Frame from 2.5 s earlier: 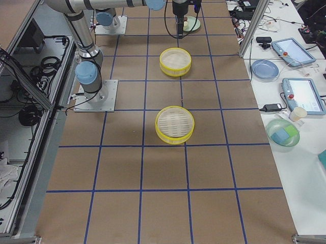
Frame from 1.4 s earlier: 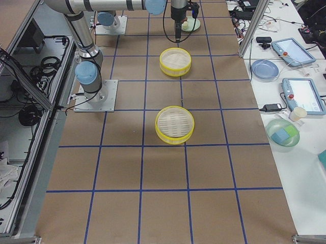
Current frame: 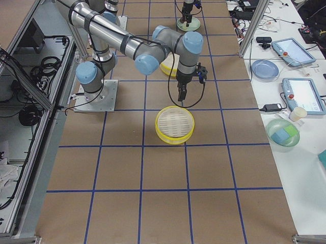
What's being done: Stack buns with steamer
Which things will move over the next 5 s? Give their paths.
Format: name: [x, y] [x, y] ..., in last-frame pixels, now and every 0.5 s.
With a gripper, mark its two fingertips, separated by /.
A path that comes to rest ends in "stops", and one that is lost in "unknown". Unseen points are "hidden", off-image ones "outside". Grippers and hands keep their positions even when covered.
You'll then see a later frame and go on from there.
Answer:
yellow steamer tray: [175, 125] [175, 125] [175, 124] [174, 122] [174, 120] [176, 109] [179, 85] [179, 73] [178, 63] [177, 53] [175, 54]
white bun: [186, 24] [186, 24] [185, 29] [182, 37] [180, 45] [179, 49] hidden hidden hidden hidden hidden
robot's left gripper: [183, 21]/[187, 26] [183, 24]/[186, 28] [187, 23]/[187, 24] [187, 26]/[188, 27] [180, 42]/[181, 43] [175, 50]/[177, 52] [175, 42]/[180, 49] [181, 29]/[185, 36] [187, 8]/[191, 14] [187, 12]/[190, 17] [186, 16]/[190, 22]
robot's right gripper: [179, 87]/[180, 100] [177, 118]/[179, 132] [177, 133]/[179, 144] [177, 139]/[177, 141] [177, 139]/[178, 140] [179, 124]/[179, 125] [182, 98]/[183, 99] [184, 82]/[185, 83] [181, 64]/[181, 65] [178, 61]/[178, 62] [177, 62]/[177, 63]

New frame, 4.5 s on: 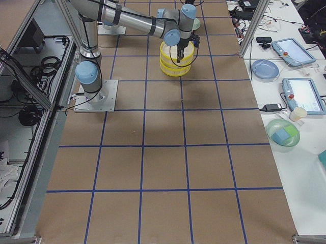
robot's left gripper: [187, 13]/[190, 18] [186, 16]/[190, 22] [185, 19]/[188, 24] [186, 22]/[187, 23] [187, 21]/[188, 22] [190, 16]/[190, 17] [189, 11]/[189, 12] [188, 14]/[189, 15] [183, 28]/[183, 28] [180, 38]/[181, 38] [178, 41]/[182, 43]
robot's right gripper: [178, 61]/[178, 62] [177, 62]/[177, 63] [178, 63]/[178, 64] [177, 64]/[177, 65] [178, 64]/[179, 65] [178, 65]/[178, 66] [180, 56]/[182, 63] [183, 32]/[185, 40] [179, 18]/[179, 28] [177, 20]/[176, 29] [180, 25]/[179, 35]

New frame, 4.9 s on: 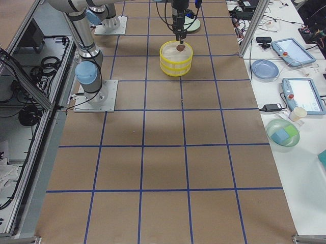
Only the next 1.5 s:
robot's left gripper: [179, 41]/[182, 43] [179, 31]/[186, 36] [183, 4]/[187, 10] outside

